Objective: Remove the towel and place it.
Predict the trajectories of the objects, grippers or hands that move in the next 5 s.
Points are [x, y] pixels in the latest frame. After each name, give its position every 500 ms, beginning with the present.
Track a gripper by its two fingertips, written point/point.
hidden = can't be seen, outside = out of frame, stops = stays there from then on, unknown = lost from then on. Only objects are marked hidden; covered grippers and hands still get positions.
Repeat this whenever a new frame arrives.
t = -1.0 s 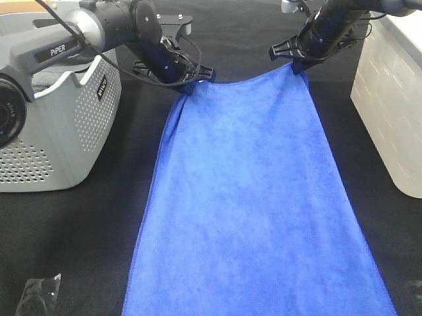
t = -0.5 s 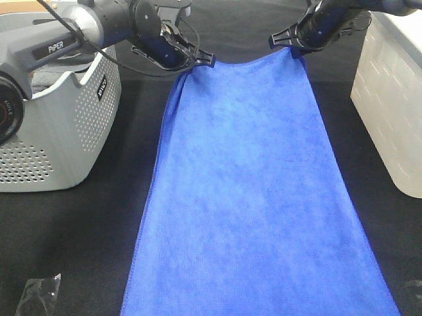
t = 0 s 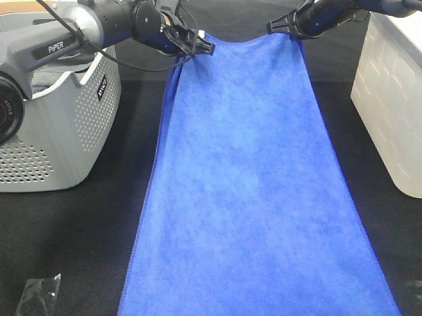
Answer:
blue towel: [249, 192] [248, 195] [248, 203] [248, 207] [249, 210] stops
left gripper: [192, 54]/[196, 53] [193, 52]/[197, 51] [193, 67]/[196, 66] [191, 76]/[195, 75] [185, 82]/[195, 78] [179, 71]/[195, 66] [177, 54]/[193, 51] outside outside outside outside
right gripper: [290, 38]/[294, 39] [287, 49]/[291, 51] [282, 68]/[286, 70] [280, 77]/[283, 79] [274, 82]/[284, 83] [274, 73]/[288, 71] [277, 60]/[291, 57] outside outside outside outside

